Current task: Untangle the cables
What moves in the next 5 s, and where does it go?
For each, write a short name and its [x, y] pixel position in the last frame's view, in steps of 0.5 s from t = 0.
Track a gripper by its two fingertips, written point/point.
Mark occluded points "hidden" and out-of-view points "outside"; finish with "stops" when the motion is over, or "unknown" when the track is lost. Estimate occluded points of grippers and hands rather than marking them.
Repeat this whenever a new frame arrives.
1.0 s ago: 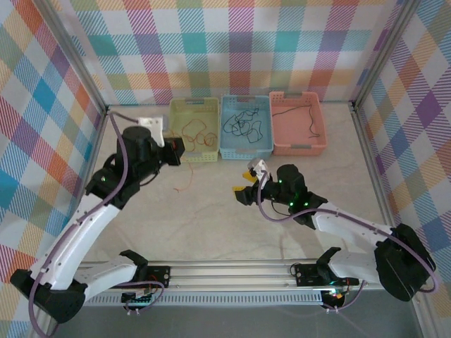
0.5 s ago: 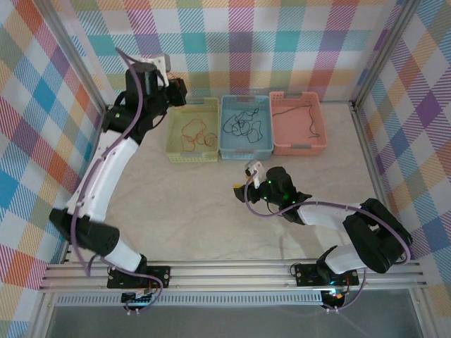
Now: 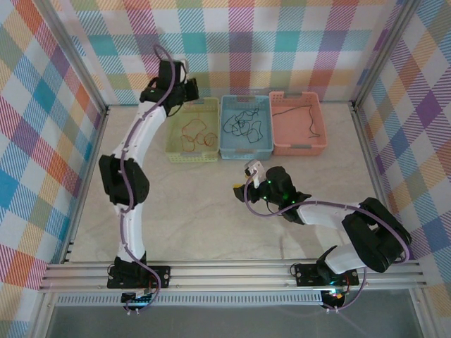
thin orange cable: [192, 114] [200, 127] stops
robot's left gripper: [193, 89]/[194, 89] [183, 121]/[198, 116] [160, 128]/[179, 123] [144, 171]/[166, 163] [137, 172]/[163, 169] [144, 171]/[169, 170] [148, 168]/[171, 169] stops
robot's right gripper: [234, 186]/[245, 177] [233, 186]/[244, 176] [233, 186]/[244, 176] [234, 185]/[245, 176] [233, 185]/[245, 176] [233, 185]/[245, 175] [234, 185]/[246, 175] [237, 181]/[251, 171] [283, 164]/[305, 159] [296, 167]/[319, 165] [302, 160]/[326, 162]

